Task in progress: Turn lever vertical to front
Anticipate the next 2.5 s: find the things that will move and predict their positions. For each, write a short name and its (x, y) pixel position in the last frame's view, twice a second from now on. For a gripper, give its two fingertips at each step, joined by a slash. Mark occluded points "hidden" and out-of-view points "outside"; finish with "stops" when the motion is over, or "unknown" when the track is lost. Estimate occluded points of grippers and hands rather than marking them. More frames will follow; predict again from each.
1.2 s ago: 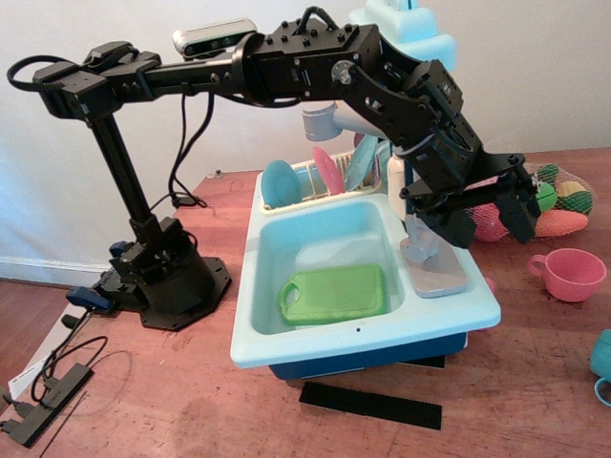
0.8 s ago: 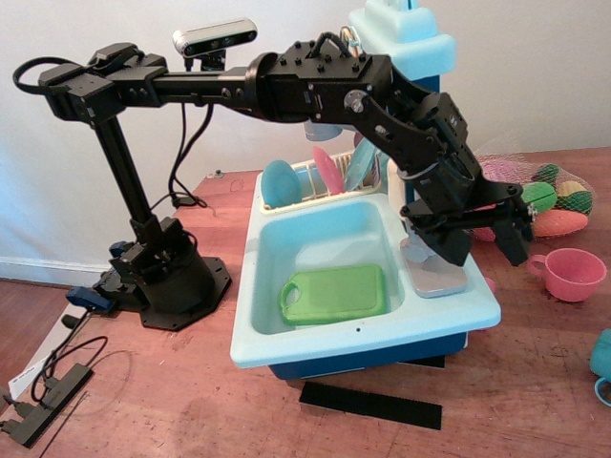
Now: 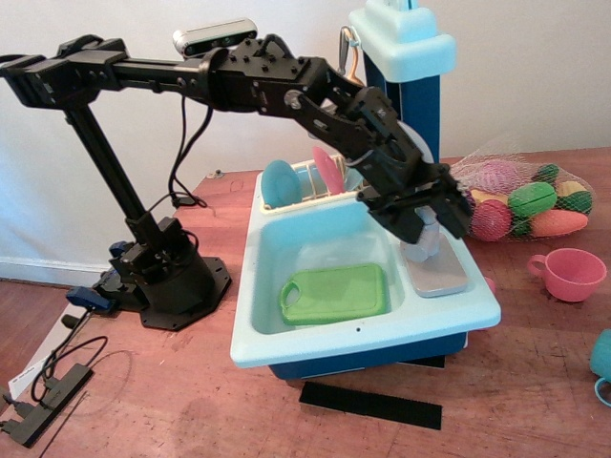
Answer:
black robot gripper: (412, 241)/(459, 237) (384, 240)/(422, 233) (330, 247)/(363, 241) (277, 241)/(306, 236) (265, 237)/(292, 232) (261, 236)/(288, 231)

